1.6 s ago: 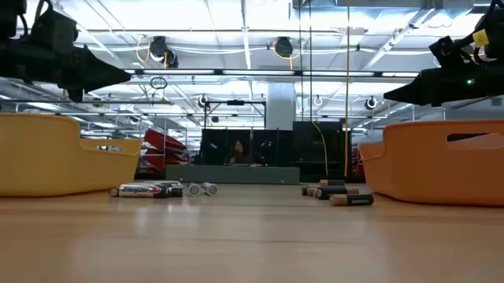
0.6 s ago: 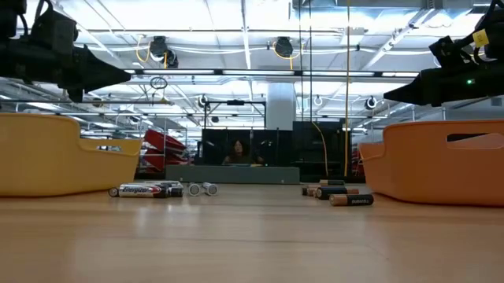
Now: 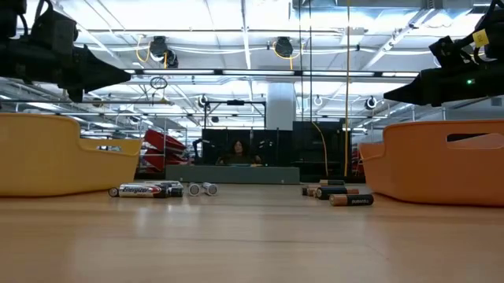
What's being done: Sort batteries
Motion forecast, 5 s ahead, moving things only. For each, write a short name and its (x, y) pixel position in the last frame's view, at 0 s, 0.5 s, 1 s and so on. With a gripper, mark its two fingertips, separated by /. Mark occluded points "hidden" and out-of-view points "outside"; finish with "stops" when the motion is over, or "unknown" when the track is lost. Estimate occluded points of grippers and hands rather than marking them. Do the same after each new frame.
robot's left gripper: (130, 77)/(130, 77) (130, 77)/(130, 77) (130, 77)/(130, 77) (130, 77)/(130, 77) (129, 77)/(130, 76) (128, 69)/(128, 69) (126, 69)/(127, 68) (141, 56)/(141, 55) (202, 56)/(206, 52) (233, 123)/(238, 121) (214, 170)/(225, 174)
robot's right gripper: (385, 97)/(385, 97) (385, 97)/(385, 97) (385, 93)/(385, 93) (385, 93)/(385, 93) (385, 93)/(385, 93) (384, 91)/(384, 91) (382, 88)/(382, 88) (380, 103)/(380, 103) (381, 100)/(381, 100) (382, 75)/(382, 75) (371, 73)/(371, 73)

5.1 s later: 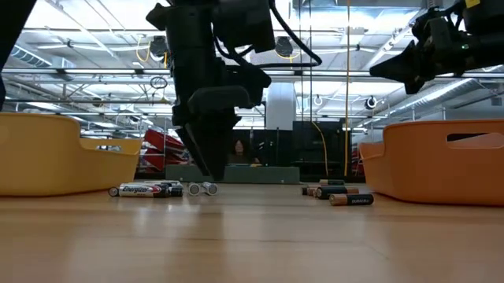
silver Energizer battery: (209, 189) (209, 189) (209, 189) (208, 189) (209, 188) (209, 188) (209, 188) (200, 188) (213, 162) (154, 115) hidden
silver Energizer battery: (194, 189) (194, 189) (191, 189) (183, 188) (180, 188) (179, 188) (174, 188) stops
small silver and black battery: (117, 191) (117, 191) (117, 191) (117, 191) (117, 191) (117, 191) (112, 191) (96, 190) (89, 190) stops
robot's left gripper: (207, 174)/(218, 179) (210, 179)/(214, 186) (212, 176)/(213, 186) (208, 177)/(199, 187) (213, 174)/(195, 186) (217, 177)/(195, 186) (218, 191)/(189, 199) (198, 205)/(193, 206) (222, 174)/(218, 176) (164, 117)/(161, 116) (90, 132)/(91, 131)
robot's right gripper: (368, 72)/(368, 72) (361, 72)/(361, 72) (362, 74)/(362, 74) (362, 76)/(362, 76) (362, 76)/(362, 76) (362, 76)/(362, 76) (362, 76)/(362, 76) (362, 78)/(362, 78) (363, 79)/(363, 79) (365, 85)/(365, 85) (365, 85)/(365, 85)

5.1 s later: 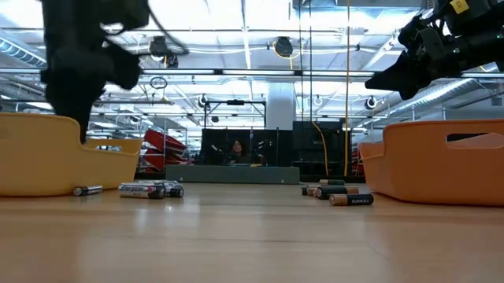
silver Energizer battery: (142, 191) (142, 191) (141, 191) (141, 191) (125, 192) (121, 193) (137, 187) hidden hidden hidden hidden
small silver and black battery: (87, 190) (101, 190) (110, 191) stops
robot's left gripper: (76, 147)/(78, 146) (132, 108)/(140, 102) (189, 133)/(189, 133) (174, 157)/(165, 164) (136, 185)/(118, 197) (124, 199)/(119, 202) (143, 191)/(140, 193) (122, 117)/(120, 118) (88, 130)/(87, 131) (125, 118)/(126, 120) (175, 144)/(175, 144)

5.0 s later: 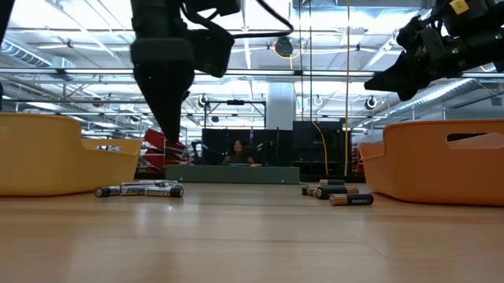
silver Energizer battery: (170, 188) (170, 188) (170, 188) (172, 188) (183, 188) (191, 188) stops
small silver and black battery: (164, 192) (164, 192) (164, 192) (164, 192) (165, 192) (163, 174) (126, 138) (76, 125) hidden hidden hidden
robot's left gripper: (175, 144)/(175, 144) (165, 175)/(158, 180) (164, 180)/(156, 187) (170, 189)/(162, 197) (171, 206)/(166, 210) (176, 194)/(175, 195) (112, 117)/(112, 117) (83, 132)/(85, 135) (167, 130)/(169, 131) (201, 170)/(188, 177) (190, 199)/(182, 202)
robot's right gripper: (364, 86)/(364, 86) (364, 70)/(364, 70) (366, 78)/(366, 78) (366, 74)/(366, 74) (366, 75)/(366, 75) (366, 76)/(366, 76) (366, 75)/(366, 75) (367, 79)/(367, 79) (363, 84)/(363, 84) stops

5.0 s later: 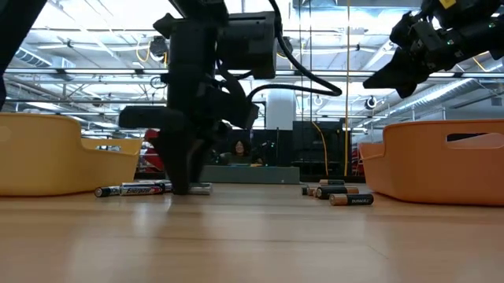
silver Energizer battery: (193, 189) (194, 187) (127, 142) hidden hidden hidden hidden hidden hidden hidden hidden
small silver and black battery: (110, 191) (110, 191) (110, 191) (110, 191) (110, 191) (110, 191) (110, 191) (108, 191) (97, 191) (85, 190) (86, 190)
silver Energizer battery: (143, 189) (143, 189) (143, 189) (143, 189) (143, 189) (143, 189) (143, 189) (144, 189) (149, 189) (154, 189) (157, 190)
robot's left gripper: (190, 199)/(182, 202) (193, 188)/(191, 189) (121, 116)/(121, 116) (102, 121)/(104, 123) (149, 149)/(155, 147) (149, 170)/(149, 176) (146, 177)/(146, 183) (157, 178)/(156, 185) (155, 186)/(155, 191) (150, 204)/(149, 206) (156, 197)/(156, 198)

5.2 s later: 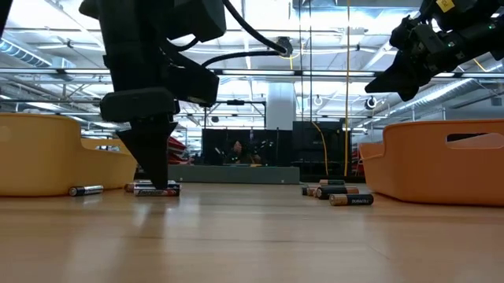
silver Energizer battery: (157, 190) (155, 190) (125, 156) (95, 122) hidden hidden hidden hidden hidden hidden hidden
robot's left gripper: (157, 196)/(156, 199) (157, 198)/(156, 201) (141, 187)/(141, 189) (100, 122)/(99, 123) (107, 117)/(105, 120) (178, 154)/(180, 155) (181, 174)/(192, 172) (173, 178)/(184, 178) (174, 178)/(185, 178) (169, 196)/(176, 199) (174, 194)/(174, 195)

